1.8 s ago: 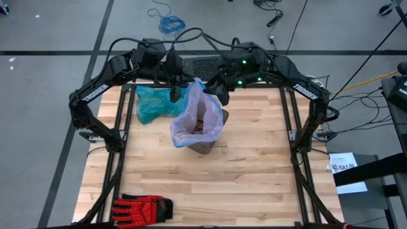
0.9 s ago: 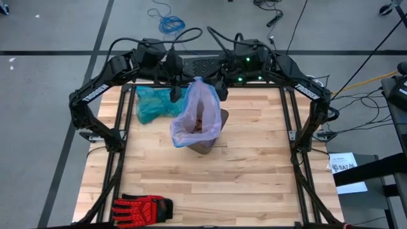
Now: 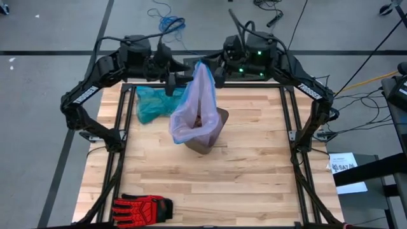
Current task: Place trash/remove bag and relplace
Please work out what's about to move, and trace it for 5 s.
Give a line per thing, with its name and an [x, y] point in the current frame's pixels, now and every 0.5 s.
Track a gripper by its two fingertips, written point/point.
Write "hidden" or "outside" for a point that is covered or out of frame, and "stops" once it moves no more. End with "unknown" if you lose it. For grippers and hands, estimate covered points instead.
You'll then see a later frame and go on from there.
robot's left gripper: [190, 69]/[193, 78] [201, 65]/[204, 74] [209, 75]/[214, 84] [208, 80]/[210, 83] [208, 86]/[208, 86] [208, 83]/[208, 83] [208, 84]/[209, 86] [208, 85]/[209, 87] [206, 89]/[207, 91] stops
robot's right gripper: [202, 59]/[202, 59] [201, 57]/[201, 57] [201, 57]/[201, 57] [201, 54]/[201, 54] [213, 42]/[213, 42] [215, 67]/[219, 61] [204, 71]/[208, 64] [202, 61]/[202, 61] [203, 55]/[203, 55] [209, 56]/[210, 54] [212, 69]/[217, 61]

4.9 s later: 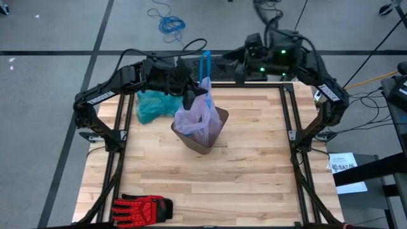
lilac trash bag with blue drawstring: [199, 114] [199, 114] [200, 115] [202, 117] [202, 119] [202, 120] [201, 120] [198, 121] [195, 122] [198, 105] [201, 97]
robot's left gripper: [206, 88]/[207, 91] [206, 88]/[207, 91] [205, 91]/[206, 93] [204, 93]/[205, 95] [201, 92]/[202, 94] [176, 82]/[176, 85] [164, 84]/[164, 87] [163, 85]/[163, 87] [165, 85]/[165, 88] [163, 86]/[165, 88] [159, 106]/[159, 106]
robot's right gripper: [216, 65]/[222, 57] [198, 71]/[202, 67] [204, 56]/[204, 56] [208, 54]/[210, 51] [219, 52]/[226, 41] [234, 95]/[237, 85] [223, 108]/[220, 95] [198, 117]/[194, 106] [189, 106]/[189, 106] [206, 69]/[206, 69] [214, 55]/[214, 55]

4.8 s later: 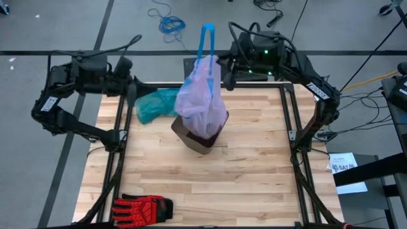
lilac trash bag with blue drawstring: [201, 99] [202, 94] [203, 93] [203, 93] [203, 94] [203, 94] [203, 94] [205, 92] stops
robot's left gripper: [159, 90]/[159, 91] [165, 112]/[165, 112] [178, 119]/[178, 120] [191, 114]/[191, 120] [188, 110]/[190, 116] [184, 108]/[186, 114] [186, 104]/[186, 105] [179, 101]/[179, 101] [186, 115]/[187, 118] [187, 108]/[189, 113] [186, 101]/[188, 105]
robot's right gripper: [213, 59]/[213, 59] [215, 52]/[215, 52] [216, 49]/[216, 49] [215, 49]/[215, 49] [214, 51]/[214, 51] [213, 52]/[213, 52] [215, 52]/[215, 52] [218, 49]/[218, 49] [218, 48]/[218, 48] [218, 51]/[218, 51] [222, 47]/[222, 47]

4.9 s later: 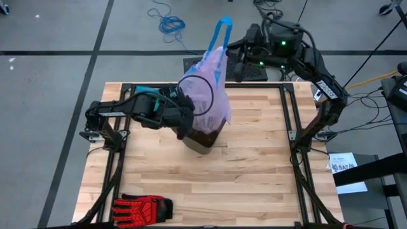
lilac trash bag with blue drawstring: [206, 92] [206, 90] [206, 89] [206, 88] [203, 93] [202, 94] [203, 94] [204, 94] [211, 89] stops
robot's left gripper: [186, 102]/[188, 107] [185, 91]/[186, 93] [189, 94]/[189, 94] [177, 88]/[177, 88] [169, 107]/[169, 107] [182, 120]/[183, 126] [180, 112]/[184, 119] [180, 120]/[183, 126] [176, 104]/[180, 111] [180, 97]/[184, 104] [185, 96]/[189, 103]
robot's right gripper: [220, 49]/[220, 49] [223, 49]/[223, 49] [226, 49]/[226, 49] [224, 51]/[224, 51] [214, 56]/[214, 56] [214, 56]/[214, 56] [219, 53]/[219, 53] [221, 54]/[221, 54] [235, 45]/[235, 45] stops

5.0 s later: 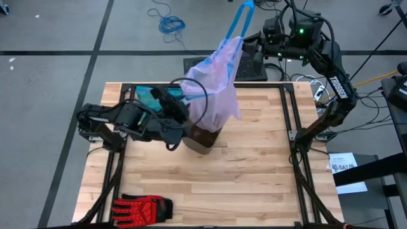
robot's left gripper: [185, 96]/[189, 103] [191, 95]/[191, 95] [187, 89]/[187, 89] [183, 101]/[183, 103] [186, 95]/[189, 101] [187, 94]/[190, 100] [186, 88]/[189, 93] [187, 92]/[188, 92] [178, 84]/[178, 84] [181, 106]/[182, 109] [179, 91]/[184, 99]

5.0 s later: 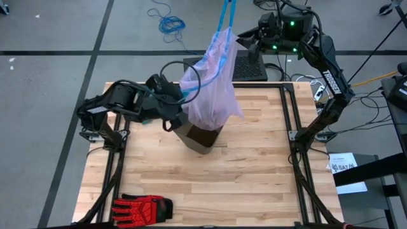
lilac trash bag with blue drawstring: [212, 82] [212, 82] [211, 82] [205, 89] [200, 96] [195, 103] [194, 105] [192, 106] stops
robot's left gripper: [179, 91]/[184, 99] [184, 90]/[190, 97] [186, 89]/[186, 89] [175, 89]/[175, 89] [166, 95]/[166, 95] [169, 103]/[169, 103] [166, 100]/[166, 100] [171, 97]/[171, 97] [164, 92]/[164, 92] [151, 88]/[150, 90] [169, 75]/[170, 86]
robot's right gripper: [236, 39]/[237, 37] [236, 39]/[237, 37] [236, 39]/[237, 37] [235, 54]/[236, 52] [233, 74]/[233, 71] [203, 95]/[203, 92] [181, 115]/[187, 102] [174, 108]/[182, 100] [179, 104]/[179, 104] [179, 100]/[179, 100] [180, 99]/[180, 99]

